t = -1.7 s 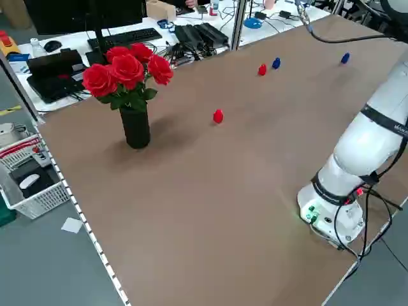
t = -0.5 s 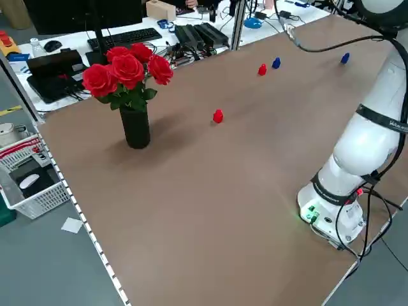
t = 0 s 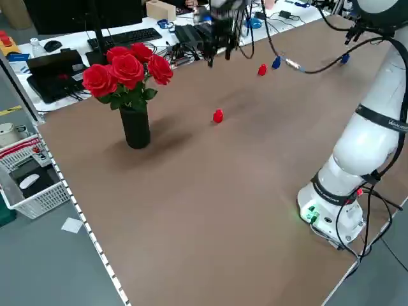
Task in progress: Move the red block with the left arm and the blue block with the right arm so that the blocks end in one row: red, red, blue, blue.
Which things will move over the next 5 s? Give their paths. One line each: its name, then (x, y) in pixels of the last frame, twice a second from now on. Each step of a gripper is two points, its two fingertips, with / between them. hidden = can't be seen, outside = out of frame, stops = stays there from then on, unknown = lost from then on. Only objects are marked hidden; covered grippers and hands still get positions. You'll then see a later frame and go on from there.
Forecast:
red block: (218, 116) (218, 116) (218, 116) (217, 116) (217, 117) (219, 113) (223, 108) (226, 102) (229, 96) (232, 88) (241, 81)
blue block: (345, 58) (345, 58) (345, 58) (345, 58) (345, 58) (345, 58) (344, 57) (344, 57) (337, 57) (328, 57) (316, 57)
left gripper: (210, 67)/(228, 59) (211, 85)/(228, 77) (212, 103)/(228, 96) (213, 108)/(225, 103) (214, 113)/(222, 109) (216, 112)/(223, 109) (220, 107)/(227, 103) (224, 101)/(231, 98) (226, 94)/(233, 91) (230, 87)/(236, 84) (238, 79)/(245, 76)
right gripper: (346, 44)/(355, 41) (344, 50)/(353, 48) (342, 55)/(350, 55) (342, 55)/(350, 55) (343, 55)/(350, 55) (343, 55)/(350, 55) (343, 54)/(349, 55) (342, 54)/(348, 54) (336, 54)/(341, 55) (327, 54)/(332, 55) (314, 54)/(320, 55)

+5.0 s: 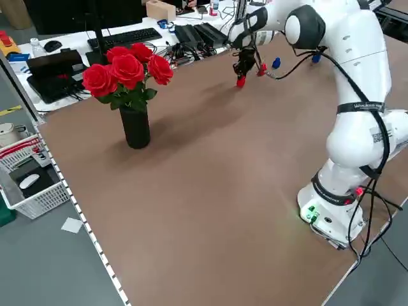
blue block: (316, 57) (307, 58) (300, 58) (296, 59) (292, 59) stops
left gripper: (238, 79)/(245, 76) (240, 77)/(247, 74) (241, 70)/(248, 66) (240, 59)/(250, 55) (239, 49)/(252, 45) outside outside outside outside outside outside
right gripper: (314, 54)/(320, 55) (304, 55)/(310, 55) (298, 55)/(304, 56) (294, 55)/(301, 56) (291, 55)/(297, 56) (289, 54)/(297, 55) (289, 53)/(299, 52) (289, 52)/(301, 50) outside outside outside

